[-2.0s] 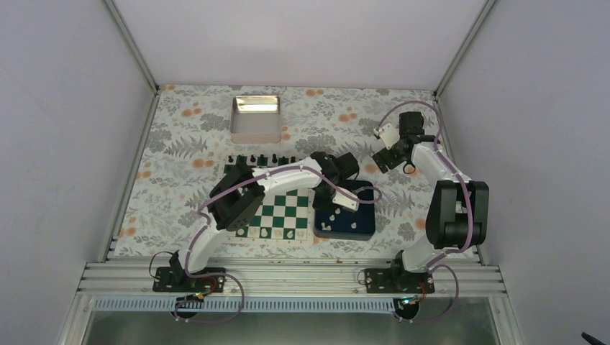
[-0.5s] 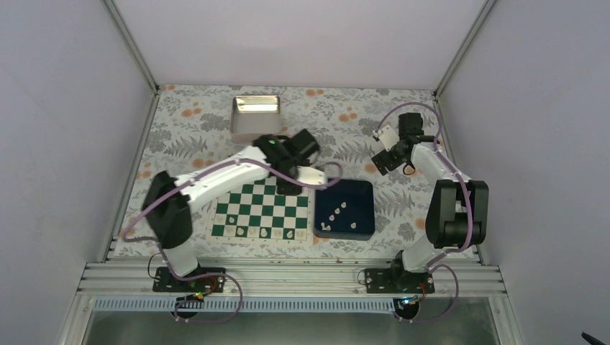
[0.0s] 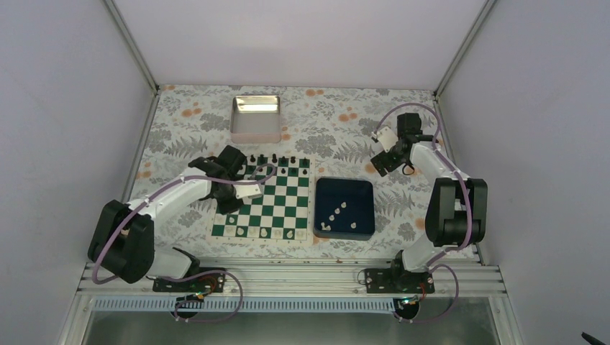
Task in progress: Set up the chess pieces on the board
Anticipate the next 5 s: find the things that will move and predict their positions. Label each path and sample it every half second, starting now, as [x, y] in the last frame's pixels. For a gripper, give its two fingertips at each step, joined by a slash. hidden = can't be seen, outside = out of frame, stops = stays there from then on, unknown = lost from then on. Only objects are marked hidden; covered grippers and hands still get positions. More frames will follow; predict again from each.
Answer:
robot's left gripper: [236, 204]/[237, 205] [246, 207]/[246, 209] [247, 218]/[247, 219] [245, 219]/[246, 220] [245, 218]/[246, 221] [249, 198]/[252, 208] [303, 177]/[303, 194] [345, 176]/[343, 194] [351, 191]/[347, 208] [348, 196]/[344, 211] [347, 198]/[344, 209]

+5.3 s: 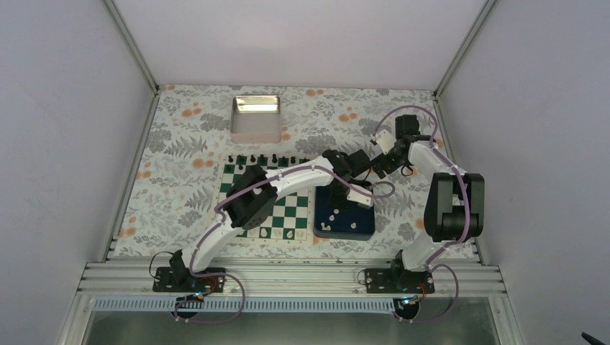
robot's left gripper: [346, 203]/[344, 211] [345, 205]/[345, 207] [343, 191]/[342, 193] [261, 200]/[261, 202] [257, 209]/[257, 211] [257, 215]/[257, 218] [256, 219]/[256, 221] [260, 208]/[260, 216] [302, 166]/[302, 176] [340, 197]/[338, 207] [342, 207]/[340, 216]

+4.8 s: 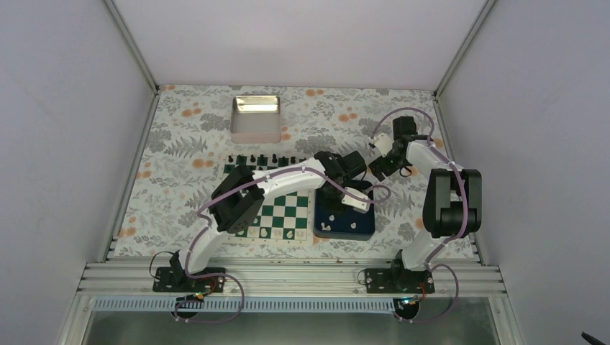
robot's left gripper: [343, 206]/[340, 215] [343, 206]/[340, 215] [337, 208]/[334, 216] [339, 207]/[338, 212] [338, 209]/[338, 211] [319, 190]/[319, 191] [268, 213]/[268, 215] [270, 216]/[270, 217] [270, 219]/[270, 220] [269, 216]/[269, 223] [288, 187]/[288, 198]

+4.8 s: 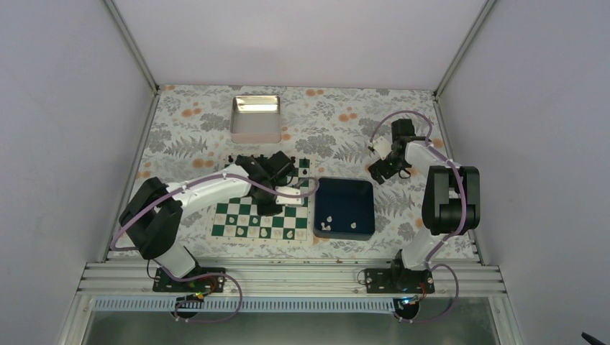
robot's left gripper: [276, 203]/[276, 212] [327, 183]/[325, 195] [334, 208]/[331, 219] [334, 210]/[331, 220] [332, 213]/[330, 218] [330, 214]/[330, 215] [308, 189]/[308, 190] [275, 213]/[275, 214] [280, 216]/[280, 217] stops

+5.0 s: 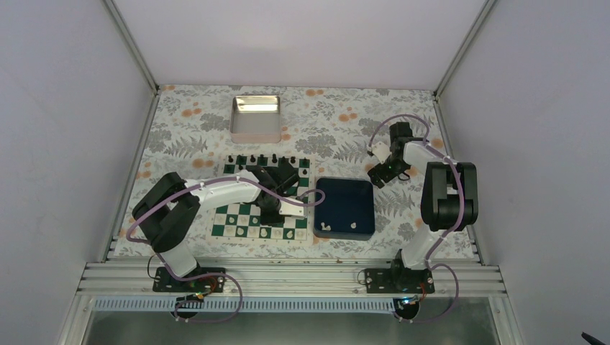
dark blue tray: [344, 209] [344, 209] [344, 209] [344, 209] [344, 209] [344, 209] [346, 206] [350, 203] [354, 199] [356, 197] [357, 195]
white chess pawn: [354, 225] [354, 225] [354, 225] [354, 225] hidden hidden hidden hidden hidden [373, 196] hidden
white chess piece: [325, 227] [325, 227] [325, 227] [325, 227] [325, 227] [325, 227] [334, 227] [348, 225] [361, 220] [367, 216] [374, 207]
robot's left gripper: [279, 219]/[278, 221] [279, 213]/[279, 223] [299, 169]/[299, 171] [329, 157]/[329, 157] [327, 164]/[327, 164] [321, 176]/[321, 176] [321, 184]/[321, 184] [320, 183]/[320, 183] [323, 185]/[323, 185] [323, 192]/[323, 192] [325, 198]/[325, 198]
robot's right gripper: [373, 182]/[393, 168] [374, 182]/[394, 168] [391, 155]/[393, 153] [372, 209]/[373, 209] [363, 233]/[363, 233] [359, 248]/[359, 248] [361, 243]/[361, 242] [378, 229]/[378, 229] [390, 211]/[390, 210] [394, 194]/[395, 194] [385, 181]/[385, 181]

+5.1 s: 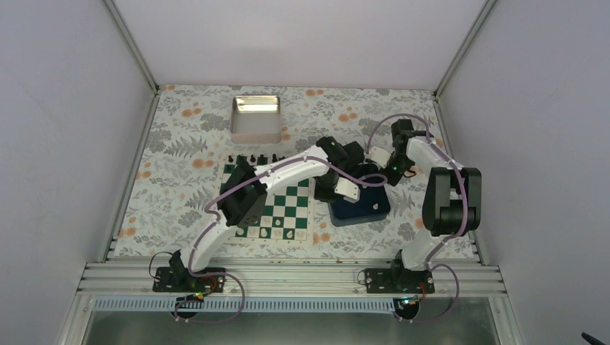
robot's left gripper: [326, 200]/[326, 200] [334, 214]/[334, 214] [343, 227]/[343, 227] [348, 236]/[348, 236] [356, 237]/[356, 237] [360, 236]/[360, 236] [353, 240]/[353, 240] [334, 207]/[326, 227] [237, 101]/[252, 132] [140, 93]/[174, 106] [148, 93]/[181, 105]
robot's right gripper: [384, 180]/[384, 180] [380, 174]/[380, 174] [368, 172]/[368, 172] [357, 165]/[357, 164] [350, 167]/[350, 167] [349, 173]/[349, 173] [356, 165]/[356, 164] [373, 164]/[379, 152] [356, 194]/[361, 175] [360, 196]/[365, 181] [362, 199]/[367, 185]

